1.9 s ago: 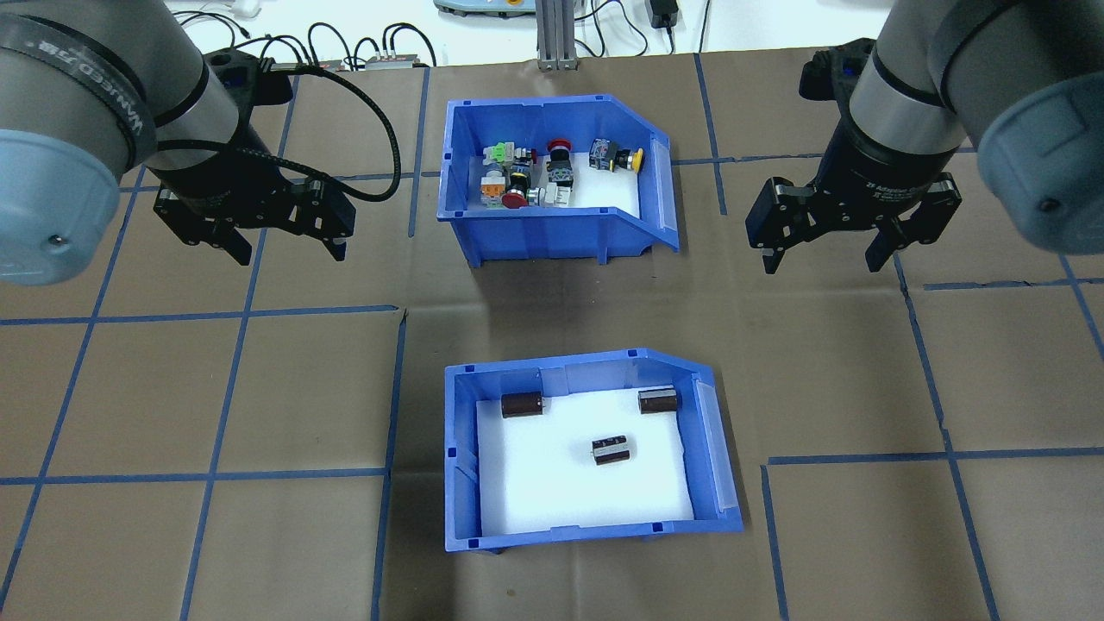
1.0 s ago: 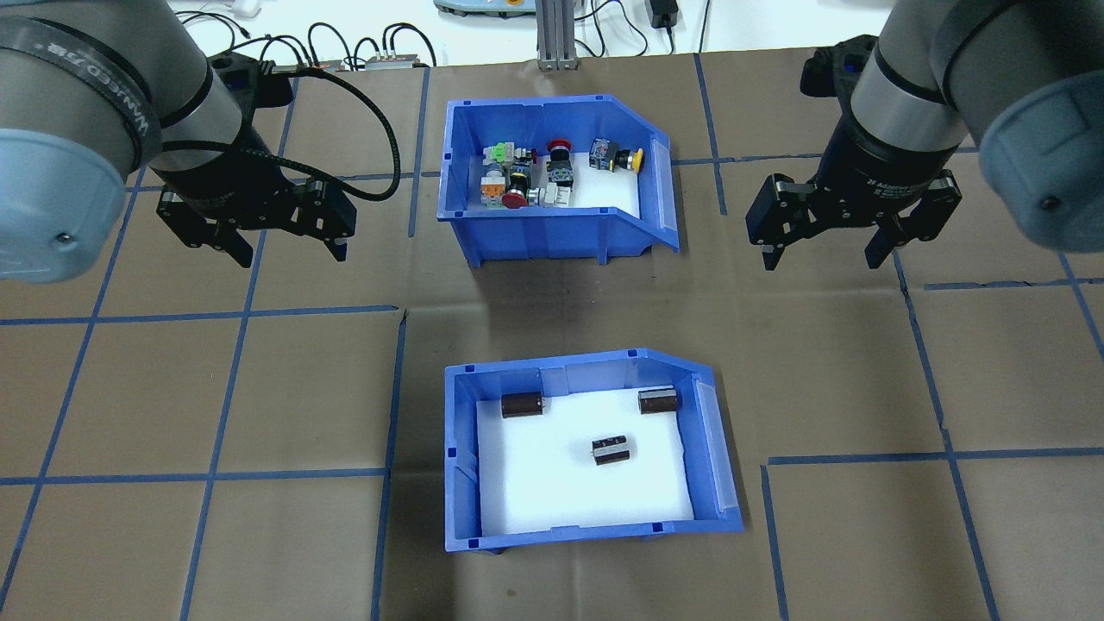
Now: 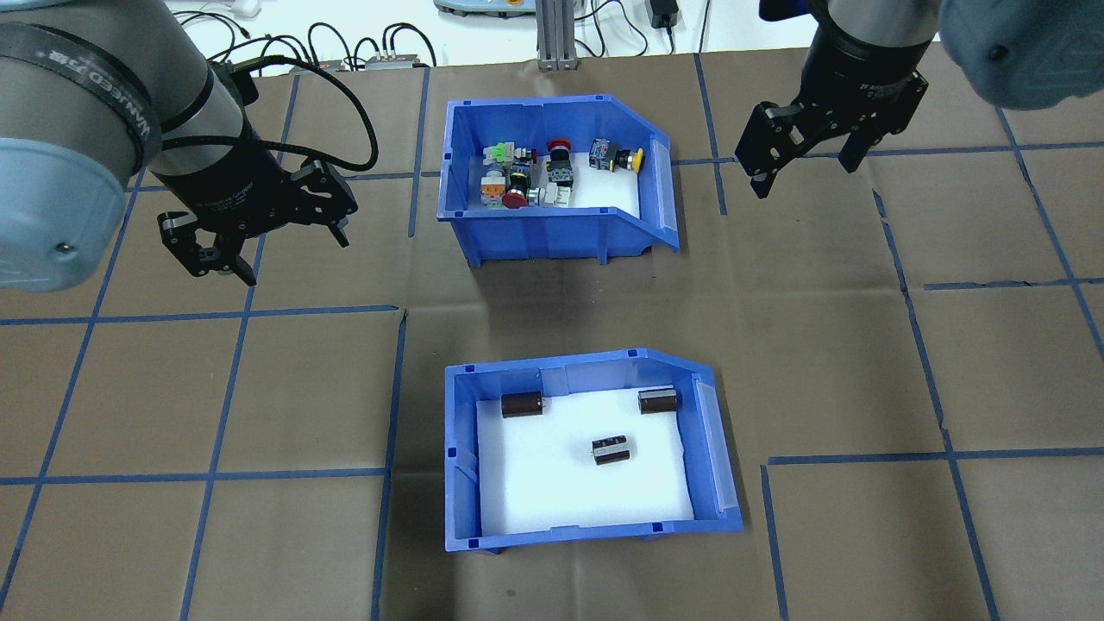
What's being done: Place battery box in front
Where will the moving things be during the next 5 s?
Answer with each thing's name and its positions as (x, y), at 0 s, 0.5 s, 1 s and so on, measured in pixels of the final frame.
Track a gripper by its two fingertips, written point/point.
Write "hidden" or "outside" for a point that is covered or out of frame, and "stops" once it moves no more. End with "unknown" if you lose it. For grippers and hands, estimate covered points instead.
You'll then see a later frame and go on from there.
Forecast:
blue bin with black batteries: (588, 450) (588, 450) (588, 450) (588, 450) (588, 450) (588, 450) (588, 450) (588, 450) (593, 456) (585, 433) (535, 379)
blue bin with colourful push buttons: (557, 179) (557, 179) (557, 179) (557, 179) (557, 179) (557, 179) (557, 179) (559, 186) (565, 179) (603, 158) (667, 137)
robot's left gripper: (256, 277)/(341, 242) (293, 360)/(358, 296) (385, 481)/(420, 396) (478, 539)/(485, 450) (519, 563)/(514, 475) (537, 573)/(531, 486) (556, 583)/(553, 501) (562, 570)/(560, 529) (573, 551)/(573, 551) (577, 527)/(577, 527) (523, 464)/(523, 464)
robot's right gripper: (761, 190)/(843, 167) (734, 176)/(795, 136) (648, 188)/(684, 135) (571, 209)/(594, 149) (524, 225)/(541, 164) (516, 252)/(524, 194) (526, 268)/(529, 230) (534, 245)/(534, 241) (537, 219)/(537, 217) (567, 196)/(567, 194) (645, 178)/(645, 176)

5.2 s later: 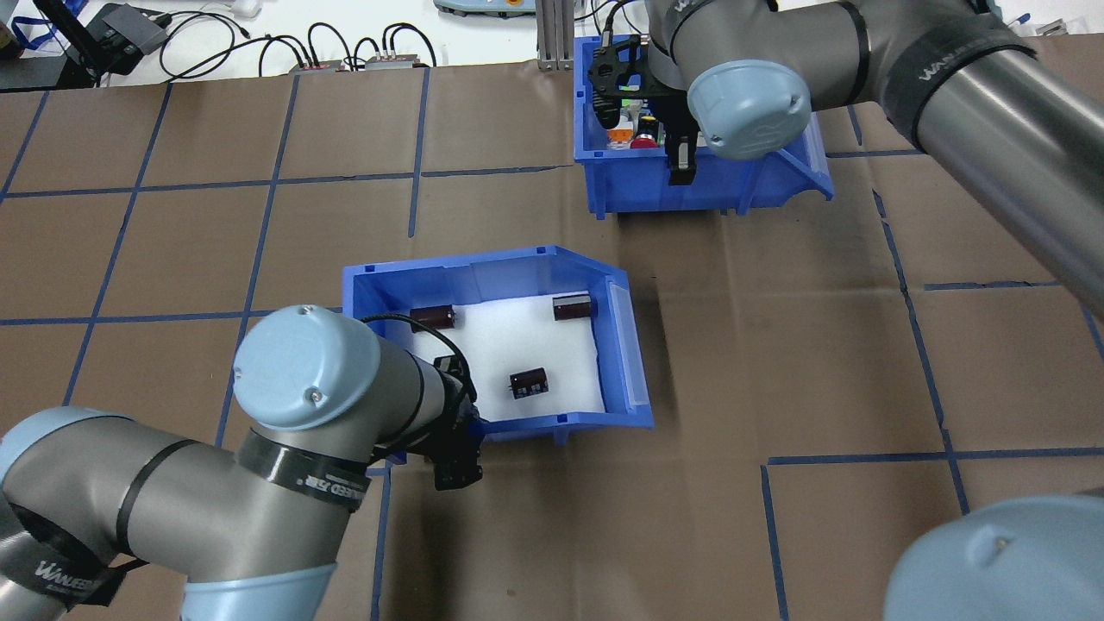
blue bin with black batteries: (493, 350) (480, 267) (501, 215) (536, 203) (555, 191) stops
blue bin with colourful push buttons: (699, 124) (771, 111) (843, 134) (874, 189) (883, 245) (877, 276) (873, 293) (864, 317) (835, 334) (785, 347) (733, 361)
robot's left gripper: (481, 434)/(481, 434) (458, 340)/(458, 340) (489, 280)/(489, 280) (527, 267)/(527, 267) (539, 252)/(539, 238) (536, 270)/(535, 213) (505, 250)/(511, 186) (382, 217)/(443, 163) (269, 210)/(360, 196) (221, 235)/(316, 237) (211, 237)/(309, 239)
robot's right gripper: (675, 166)/(675, 164) (753, 146)/(753, 145) (842, 170)/(842, 169) (883, 234)/(883, 233) (899, 290)/(898, 288) (891, 334)/(890, 332) (889, 344)/(888, 342) (881, 381)/(880, 379) (837, 394)/(837, 392) (776, 411)/(776, 409) (723, 432)/(723, 429)

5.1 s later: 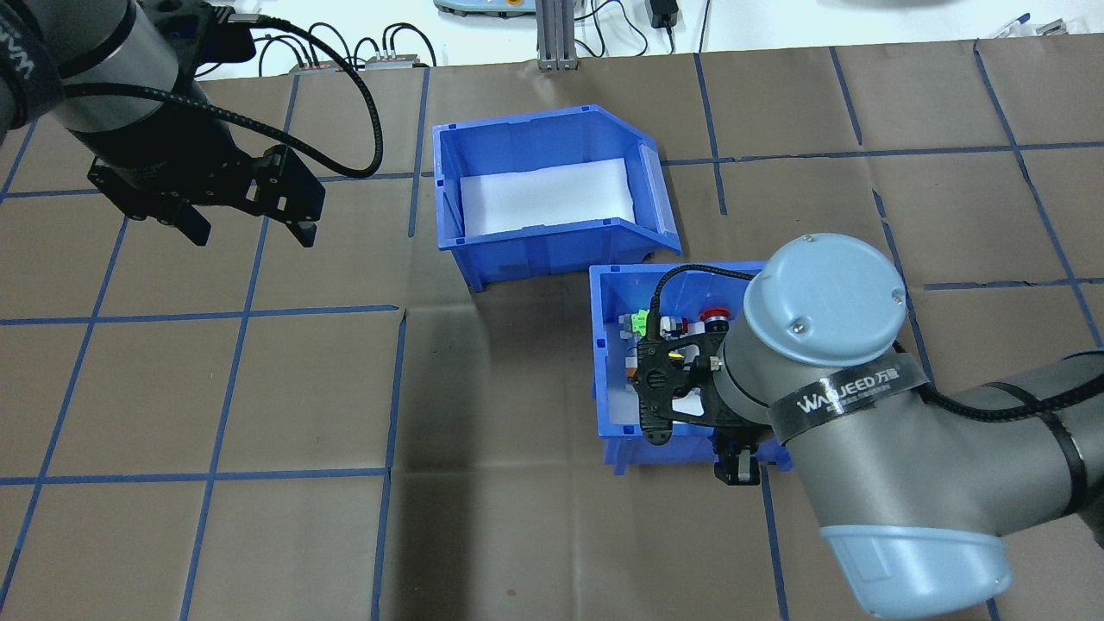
blue bin with colourful push buttons: (724, 364) (664, 376) (630, 388) (626, 398) stops
robot's right gripper: (714, 436)/(714, 433) (640, 452)/(640, 449) (603, 499)/(604, 423) (599, 497)/(602, 416) (611, 458)/(619, 372) (664, 385)/(686, 303) (721, 330)/(757, 256) (760, 293)/(819, 235) (759, 258)/(842, 226) (757, 235)/(848, 224) (765, 237)/(859, 238)

